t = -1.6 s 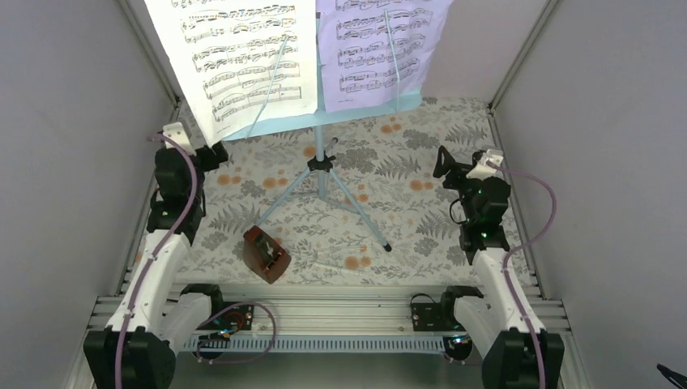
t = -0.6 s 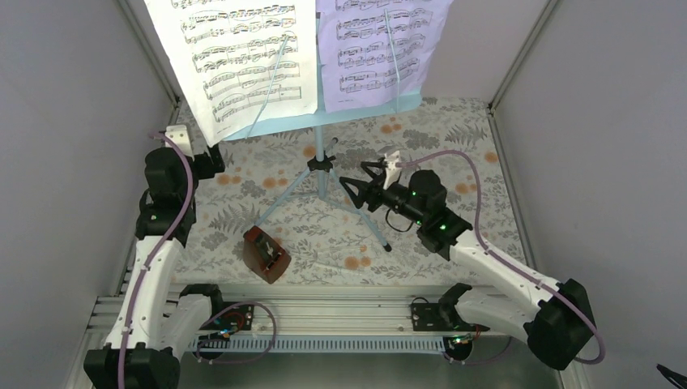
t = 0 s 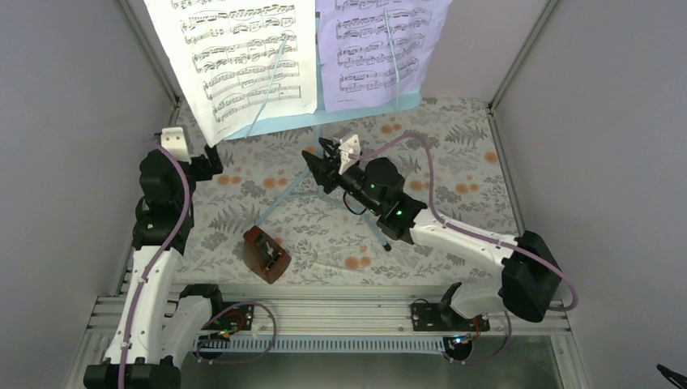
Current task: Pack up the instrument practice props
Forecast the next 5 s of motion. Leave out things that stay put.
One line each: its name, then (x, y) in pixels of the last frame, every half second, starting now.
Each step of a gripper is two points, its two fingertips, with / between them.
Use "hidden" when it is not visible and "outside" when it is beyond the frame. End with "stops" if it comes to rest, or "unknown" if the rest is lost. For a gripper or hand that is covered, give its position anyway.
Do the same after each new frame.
light blue music stand with sheet music: (319, 120) (321, 118) (324, 116) (327, 113) (340, 98) (347, 80) stops
robot's left gripper: (172, 143)/(213, 139) (177, 143)/(218, 141) (183, 144)/(223, 143) (186, 145)/(226, 145) (181, 146)/(222, 144) (175, 147)/(216, 144) stops
robot's right gripper: (304, 152)/(319, 141) (306, 149)/(325, 139) (317, 144)/(339, 136) (316, 131)/(322, 128) (332, 112)/(337, 110) (342, 84)/(347, 83) (337, 87)/(351, 81) (352, 102)/(385, 88) (319, 139)/(347, 120) (256, 243)/(276, 212) (235, 255)/(256, 227)

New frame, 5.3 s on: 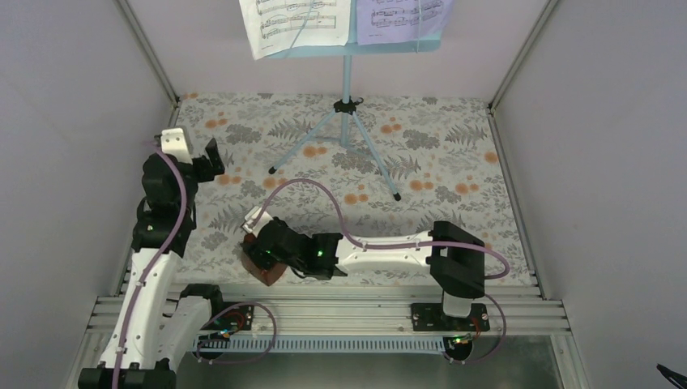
brown wooden metronome: (263, 258) (301, 226) (319, 211) (319, 211) (314, 210) (308, 210) stops
robot's left gripper: (173, 146)/(214, 140) (178, 98)/(219, 94) (190, 108)/(230, 107) (192, 115)/(232, 115) (192, 120)/(232, 120) stops
robot's right gripper: (243, 244)/(261, 226) (288, 203)/(308, 196) (293, 185)/(329, 172) (358, 178)/(383, 175) (348, 209)/(359, 208) (332, 220)/(340, 218) (310, 231)/(318, 226) (329, 225)/(351, 206) (310, 212)/(328, 183) (296, 211)/(312, 181) (295, 207)/(313, 179)

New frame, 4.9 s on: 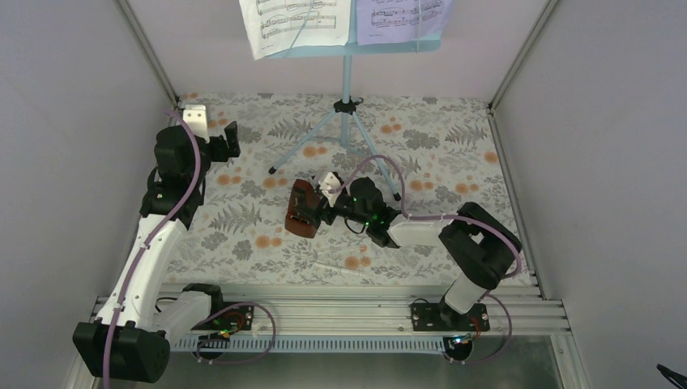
brown wooden metronome: (304, 210) (304, 210) (304, 209) (305, 208) (306, 206) (306, 204) (306, 201) (305, 197) stops
robot's left gripper: (195, 122)/(235, 123) (196, 122)/(236, 124) (197, 122)/(237, 124) (198, 122)/(237, 124) (198, 122)/(237, 124) (198, 122)/(237, 124) (198, 122)/(237, 124) (198, 122)/(237, 124) (198, 122)/(237, 124) (264, 155)/(285, 158) (297, 158)/(309, 161)
robot's right gripper: (295, 207)/(313, 179) (296, 204)/(315, 179) (299, 207)/(317, 183) (301, 204)/(317, 183) (302, 202)/(316, 184) (305, 198)/(318, 183) (304, 196)/(318, 181) (302, 190)/(317, 176) stops

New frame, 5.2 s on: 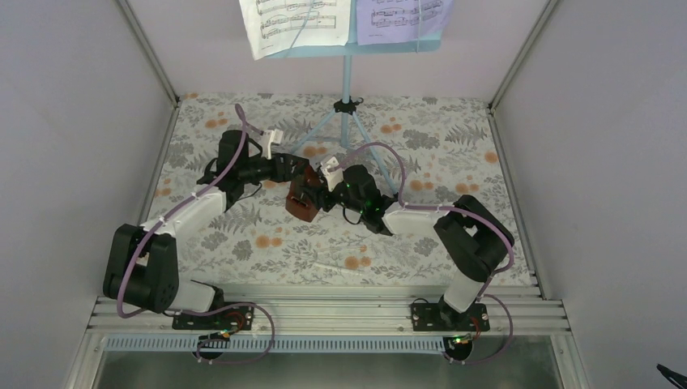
brown wooden metronome: (305, 191) (305, 190) (305, 189) (305, 189) (305, 188) (306, 188) (306, 188) (306, 188) (306, 188) (304, 194) (294, 213)
robot's left gripper: (299, 160)/(309, 162) (299, 159)/(307, 161) (300, 158)/(307, 159) (300, 157)/(307, 159) (300, 157)/(308, 159) (290, 149)/(306, 152) (290, 145)/(311, 150) (265, 127)/(294, 136) (260, 135)/(290, 144) (244, 133)/(277, 142) (244, 134)/(278, 143)
robot's right gripper: (302, 187)/(317, 173) (301, 183)/(316, 170) (299, 180)/(314, 168) (299, 179)/(314, 167) (298, 182)/(321, 164) (312, 188)/(336, 166) (314, 193)/(337, 174) (302, 168)/(321, 150) (296, 169)/(310, 153) (296, 183)/(305, 169) (293, 211)/(302, 194)

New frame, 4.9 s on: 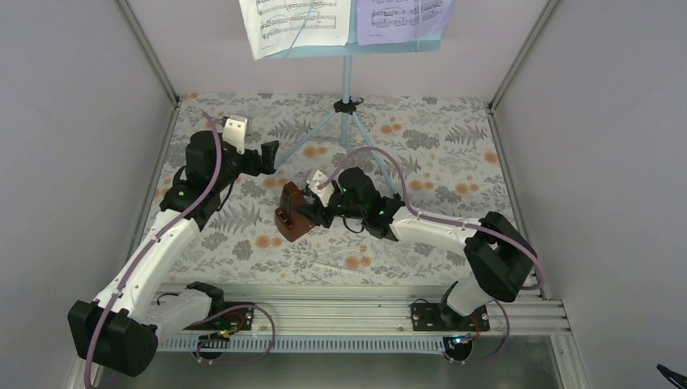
brown wooden metronome: (294, 213) (294, 213) (295, 213) (296, 213) (296, 214) (296, 215) (297, 214) (300, 215) (301, 228) (297, 246) (298, 249)
robot's right gripper: (293, 209)/(301, 194) (289, 200)/(312, 181) (281, 186)/(305, 172) (282, 195)/(303, 183) (290, 207)/(304, 195) (297, 222)/(315, 205) (284, 196)/(306, 185) (290, 197)/(305, 189) (293, 218)/(305, 206) (287, 244)/(297, 226) (300, 225)/(325, 199)

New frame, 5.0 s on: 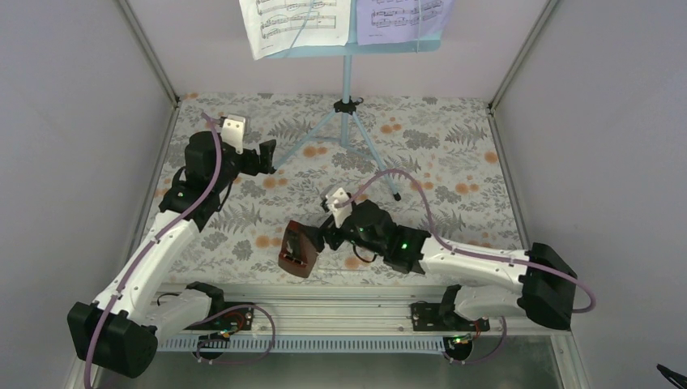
robot's left gripper: (240, 134)/(275, 142) (237, 133)/(272, 141) (237, 134)/(272, 142) (238, 134)/(273, 143) (238, 135)/(273, 143) (244, 137)/(277, 145) (282, 182)/(296, 188) (293, 203)/(301, 207) (294, 209)/(301, 213) stops
robot's right gripper: (299, 226)/(324, 200) (302, 247)/(322, 218) (289, 254)/(308, 223) (289, 245)/(311, 216) (293, 242)/(311, 219) stops

